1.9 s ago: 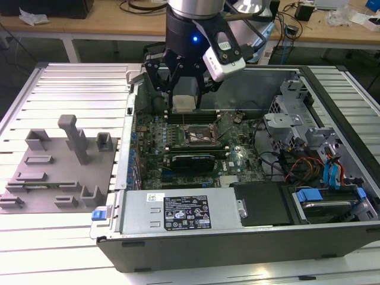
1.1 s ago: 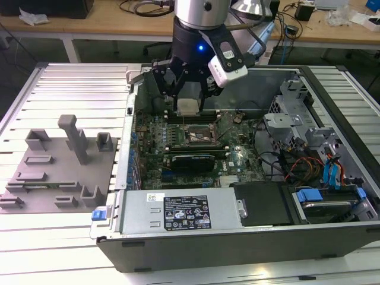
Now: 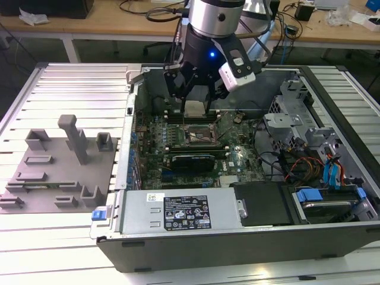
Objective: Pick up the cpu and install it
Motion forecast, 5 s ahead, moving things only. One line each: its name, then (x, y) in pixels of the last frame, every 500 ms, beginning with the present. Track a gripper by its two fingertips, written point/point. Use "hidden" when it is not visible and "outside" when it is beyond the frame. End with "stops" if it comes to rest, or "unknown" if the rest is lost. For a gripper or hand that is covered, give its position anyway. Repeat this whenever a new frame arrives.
square silver CPU: (194, 109) (195, 109) (196, 110) (197, 111) (200, 113) stops
gripper: (205, 112)/(184, 112) (205, 111)/(185, 111) (207, 112)/(188, 111) (206, 113)/(187, 113) (209, 116)/(190, 117) stops

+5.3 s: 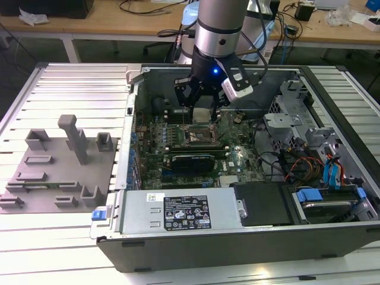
gripper: (210, 117)/(192, 118) (211, 118)/(192, 117) (211, 118)/(193, 116) (211, 119)/(193, 116) (212, 120)/(194, 115) (212, 120)/(194, 114) (212, 120)/(195, 114) (212, 121)/(196, 113) stops

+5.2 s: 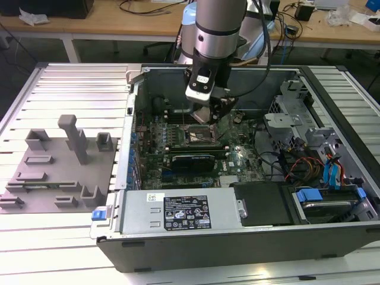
square silver CPU: (202, 115) (203, 115) (203, 115) (203, 116) (203, 116) (203, 117) (204, 118) (203, 120) (203, 121) (202, 122) (201, 124)
gripper: (212, 123)/(199, 112) (211, 124)/(200, 112) (211, 124)/(202, 112) (211, 125)/(203, 112) (210, 125)/(204, 112) (210, 126)/(205, 112) (210, 128)/(206, 115) (210, 130)/(206, 117) (208, 131)/(205, 118) stops

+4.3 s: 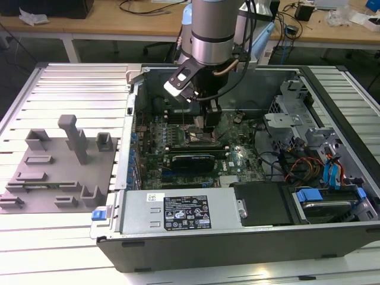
square silver CPU: (202, 122) (202, 124) (201, 125) (200, 127) (200, 129) (199, 131) stops
gripper: (208, 131)/(204, 119) (207, 132)/(204, 120) (206, 135)/(203, 122) (205, 136)/(203, 123) (204, 137)/(202, 125) (203, 139)/(201, 127) stops

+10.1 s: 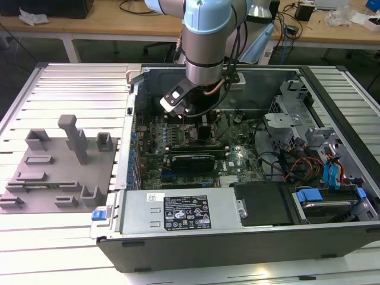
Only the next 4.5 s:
gripper: (202, 142)/(200, 128) (201, 142)/(200, 129) (202, 142)/(200, 129) (202, 142)/(200, 129) (202, 142)/(200, 129) (202, 141)/(200, 126) (203, 139)/(201, 125) (203, 139)/(201, 125) (202, 136)/(201, 129) (202, 133)/(202, 132)

